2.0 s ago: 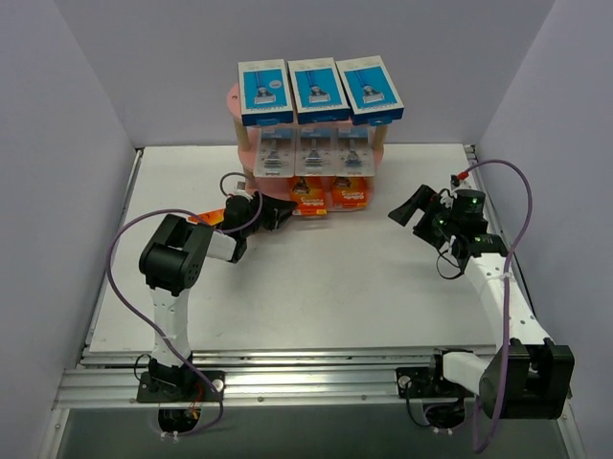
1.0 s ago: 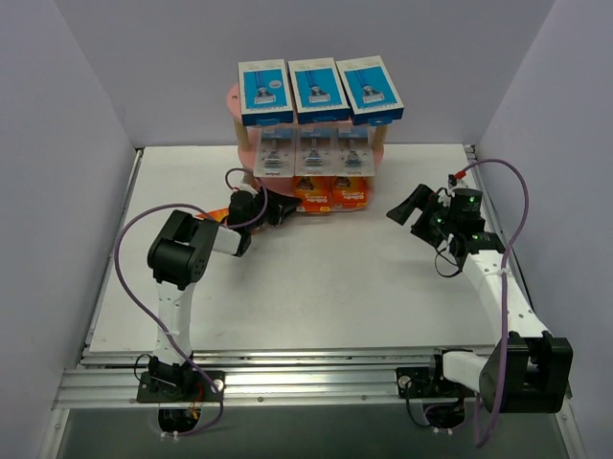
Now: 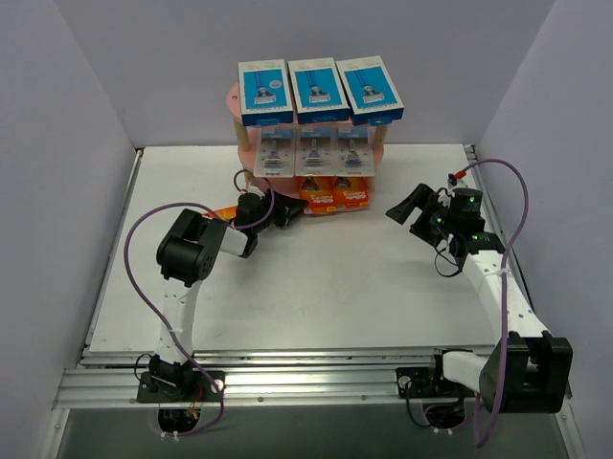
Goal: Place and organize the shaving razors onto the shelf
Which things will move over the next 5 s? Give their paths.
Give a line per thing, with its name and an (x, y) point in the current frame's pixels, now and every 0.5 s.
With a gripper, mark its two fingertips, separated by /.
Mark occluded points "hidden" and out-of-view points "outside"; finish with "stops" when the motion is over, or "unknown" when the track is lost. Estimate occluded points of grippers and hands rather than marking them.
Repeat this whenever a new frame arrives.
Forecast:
robot's left gripper: (305, 207)/(307, 202) (306, 206)/(307, 201) (306, 205)/(311, 188) (304, 208)/(309, 191) (300, 219)/(308, 201) (298, 221)/(306, 203) (297, 217)/(301, 209) (297, 214)/(301, 205) (299, 210)/(302, 202) (302, 210)/(305, 203) (300, 216)/(308, 200)

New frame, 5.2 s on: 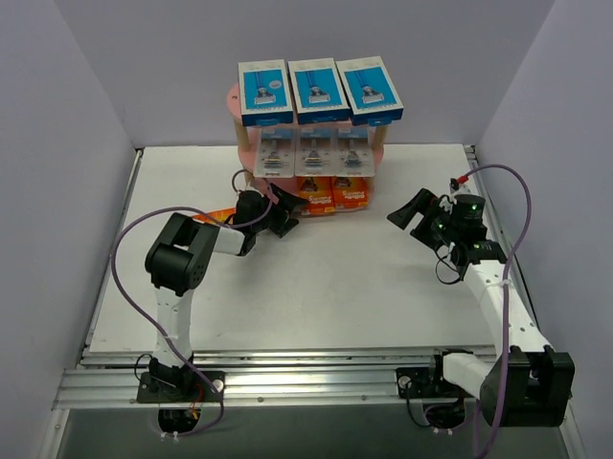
orange razor box: (221, 226) (221, 226) (221, 226) (221, 226) (221, 226) (222, 228) (224, 246) (221, 261) stops
robot's left gripper: (297, 220)/(307, 201) (284, 239)/(295, 221) (236, 223)/(255, 210) (183, 239)/(202, 219) (182, 197)/(196, 185) (208, 203)/(223, 193) (226, 224)/(242, 215) (254, 261)/(270, 253) (205, 195)/(234, 189) (171, 221)/(201, 209) (166, 220)/(197, 208)
robot's right gripper: (389, 216)/(411, 231) (394, 219)/(417, 234) (392, 227)/(415, 241) (382, 254)/(405, 264) (377, 256)/(401, 265) (377, 256)/(401, 265) (378, 259)/(401, 266) (368, 275)/(389, 280) (333, 292)/(354, 294) (270, 292)/(288, 294) (244, 282)/(258, 286)

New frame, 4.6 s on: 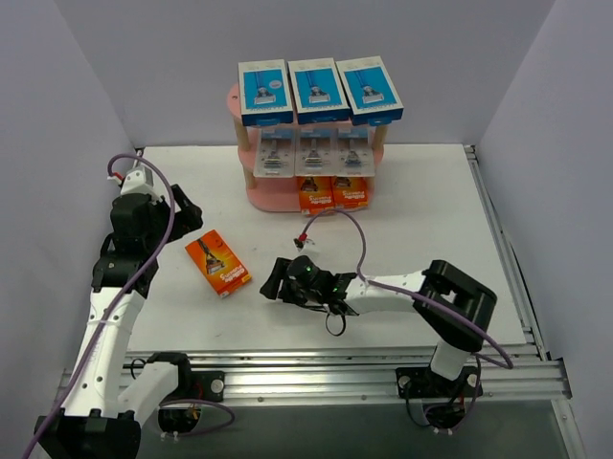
orange razor box: (218, 263) (218, 263) (218, 263) (218, 264) (227, 266) (262, 262) (292, 259) (294, 261) stops
robot's left gripper: (168, 220)/(198, 209) (166, 220)/(197, 208) (165, 219)/(196, 208) (165, 219)/(197, 208) (167, 219)/(200, 209) (204, 235)/(231, 226) (249, 283)/(258, 264) (270, 302)/(280, 280) (278, 296)/(287, 273) (286, 288)/(292, 267) (285, 281)/(288, 269)
robot's right gripper: (261, 290)/(278, 293) (241, 279)/(254, 283) (245, 275)/(252, 278) (243, 274)/(246, 275) (257, 272)/(259, 274) (293, 274)/(295, 276) (316, 270)/(317, 272) (320, 269)/(321, 271) (320, 273)/(321, 275) (318, 278)/(319, 280) (316, 277)/(317, 279)

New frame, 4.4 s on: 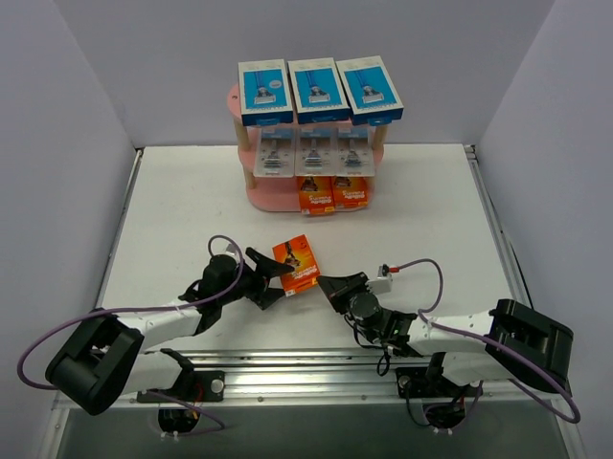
orange razor box: (297, 265) (296, 264) (294, 262) (293, 261) (284, 269) (273, 268) (260, 252) (265, 224) (270, 208) (273, 201) (274, 194)
robot's left gripper: (285, 290)/(293, 268) (285, 282)/(289, 268) (282, 280)/(284, 272) (278, 279)/(280, 272) (266, 286)/(269, 281) (255, 284)/(260, 280) (241, 266)/(246, 261) (249, 232)/(253, 228) (251, 223)/(255, 218) (256, 215)/(259, 210) (258, 209)/(260, 204)
robot's right gripper: (318, 277)/(319, 279) (317, 277)/(318, 279) (314, 278)/(315, 280) (313, 276)/(318, 285) (325, 276)/(330, 286) (342, 267)/(346, 277) (350, 261)/(356, 272) (366, 245)/(372, 257) (373, 239)/(379, 251) (380, 238)/(386, 250) (387, 239)/(393, 252)

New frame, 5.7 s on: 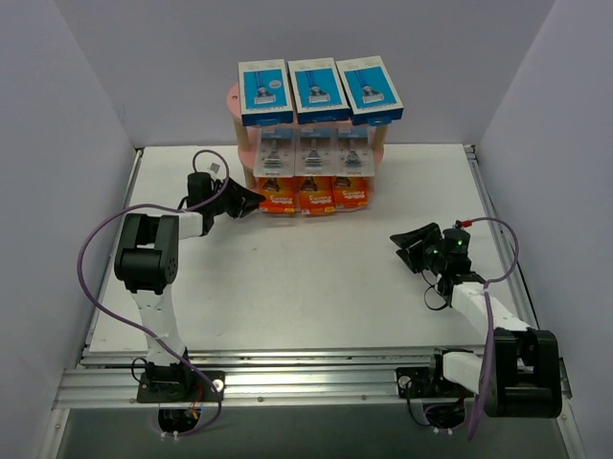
robot's left gripper: (262, 203)/(264, 198) (266, 203)/(268, 198) (268, 202)/(271, 197) (268, 203)/(271, 197) (265, 204)/(275, 187) (263, 214)/(274, 196) (260, 223)/(272, 204) (252, 235)/(264, 216) (212, 221)/(238, 216) (198, 245)/(227, 243) (186, 244)/(217, 241)
robot's right gripper: (393, 237)/(398, 250) (392, 236)/(398, 249) (393, 236)/(398, 249) (393, 236)/(398, 249) (394, 236)/(399, 249) (396, 235)/(401, 247) (397, 239)/(402, 251) (397, 245)/(404, 258) (396, 245)/(412, 258) (406, 208)/(434, 221) (413, 212)/(450, 226)

